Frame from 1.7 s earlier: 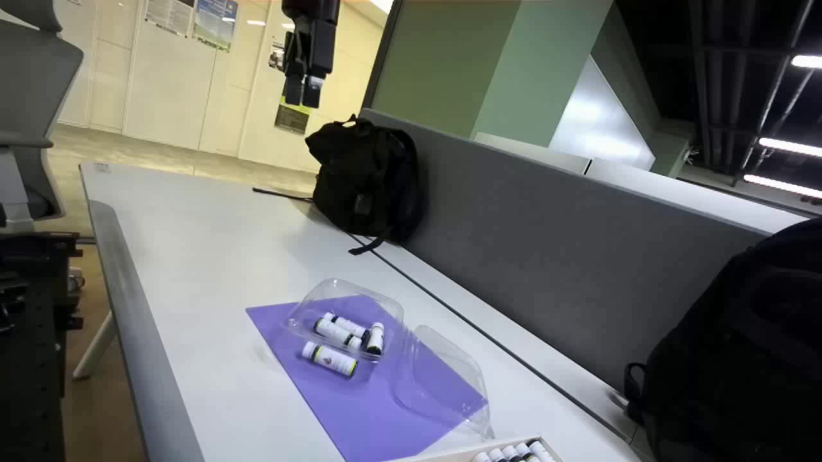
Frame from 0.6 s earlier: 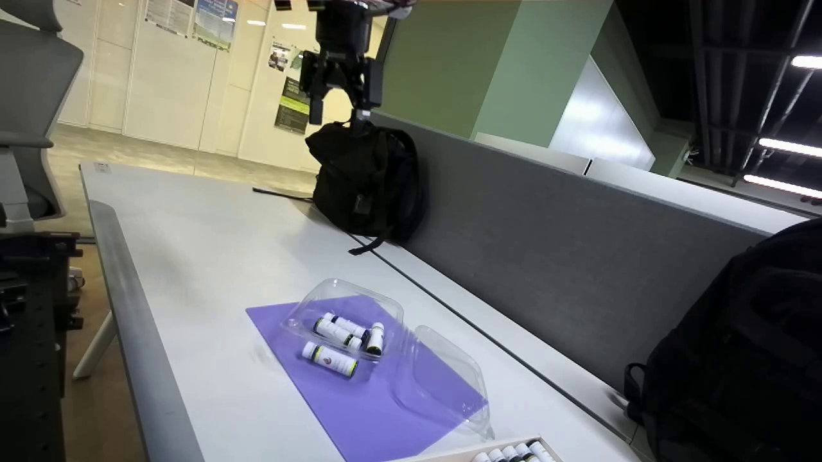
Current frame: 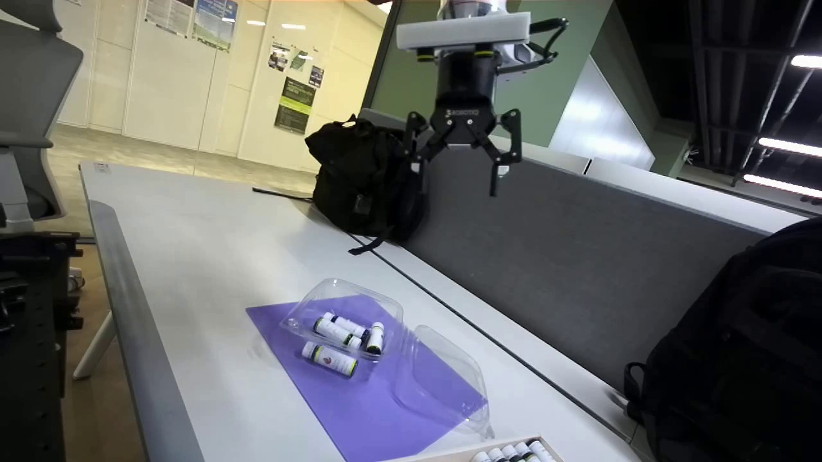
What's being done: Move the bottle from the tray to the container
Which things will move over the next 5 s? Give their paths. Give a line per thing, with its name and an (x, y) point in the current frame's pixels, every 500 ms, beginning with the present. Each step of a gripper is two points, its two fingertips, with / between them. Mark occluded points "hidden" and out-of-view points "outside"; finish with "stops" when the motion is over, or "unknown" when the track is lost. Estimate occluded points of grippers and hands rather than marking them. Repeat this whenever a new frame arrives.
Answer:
white bottle with dark base: (484, 458) (484, 458) (484, 458) (484, 458) (484, 458) (484, 458) (484, 458) (480, 458) (470, 456) stops
wooden tray: (473, 456) (473, 456) (473, 456) (473, 456) (473, 456) (473, 456) (472, 456) (469, 455) (460, 454) (452, 451) (451, 450)
gripper: (490, 196)/(426, 193) (502, 199)/(437, 197) (536, 255)/(466, 253) (583, 331)/(509, 329) (575, 329)/(504, 329) (544, 390)/(478, 399) (516, 439)/(450, 450) outside outside outside (478, 397)/(415, 386)

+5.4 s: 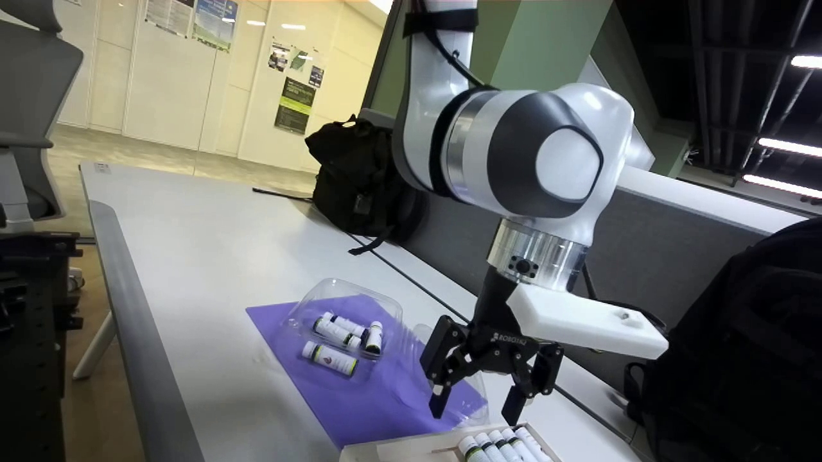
white bottle with dark base: (474, 453) (474, 453) (474, 453) (474, 453) (474, 453) (473, 452) (467, 451) (460, 450) (465, 453) (484, 413) (495, 352)
gripper: (506, 418)/(439, 412) outside outside outside outside outside outside outside outside outside (509, 356)/(490, 354)

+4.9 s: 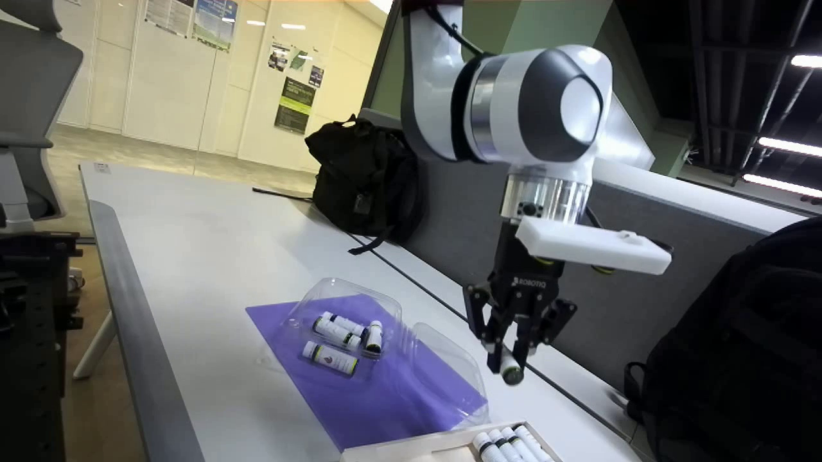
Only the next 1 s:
white bottle with dark base: (506, 363) (424, 287) (374, 286)
gripper: (514, 370)/(495, 369) (429, 292)/(414, 291) (379, 293)/(364, 290)

